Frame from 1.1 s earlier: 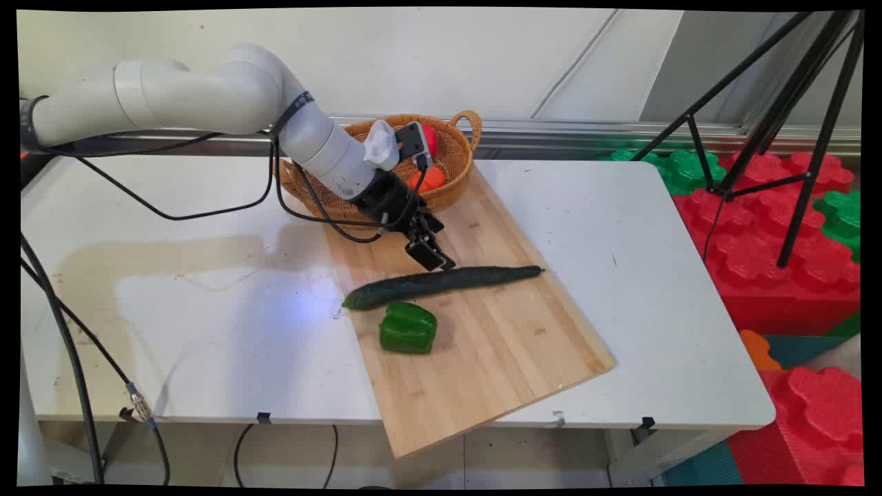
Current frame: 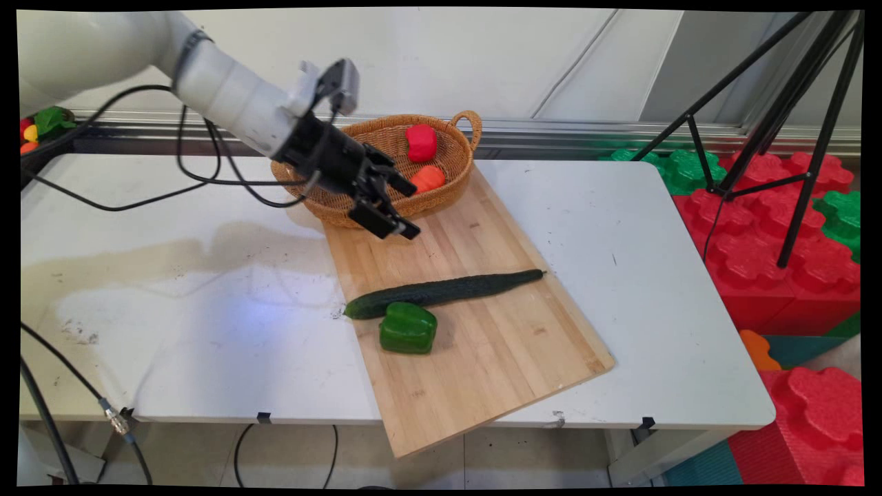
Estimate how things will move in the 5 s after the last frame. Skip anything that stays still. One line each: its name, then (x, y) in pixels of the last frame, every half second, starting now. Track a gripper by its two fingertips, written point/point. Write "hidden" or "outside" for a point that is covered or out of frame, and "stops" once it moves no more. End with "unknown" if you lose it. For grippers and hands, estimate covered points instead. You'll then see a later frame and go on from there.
black two-finger gripper: (416, 233)/(413, 190) (368, 213)/(374, 168) (324, 189)/(335, 142) (310, 160)/(315, 115) (306, 138)/(302, 95) (319, 135)/(309, 95) (343, 150)/(334, 112) (359, 162)/(351, 125) (366, 172)/(357, 135) (370, 175)/(362, 140) (371, 171)/(363, 143)

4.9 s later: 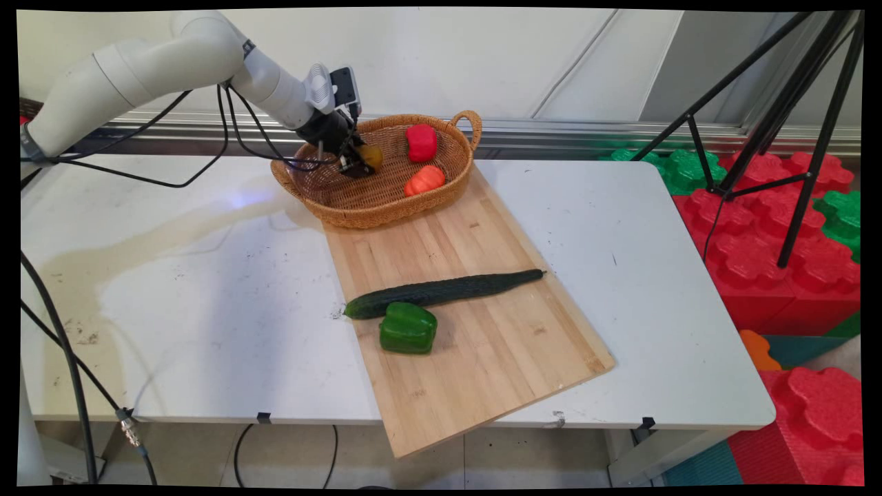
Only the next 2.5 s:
brown potato: (361, 160) (360, 156) (358, 143) (355, 138) (357, 153) (378, 184)
black two-finger gripper: (372, 172)/(364, 145) (370, 167)/(361, 140) (368, 156)/(359, 128) (365, 149)/(357, 121) (365, 167)/(360, 133) (386, 198)/(380, 163)

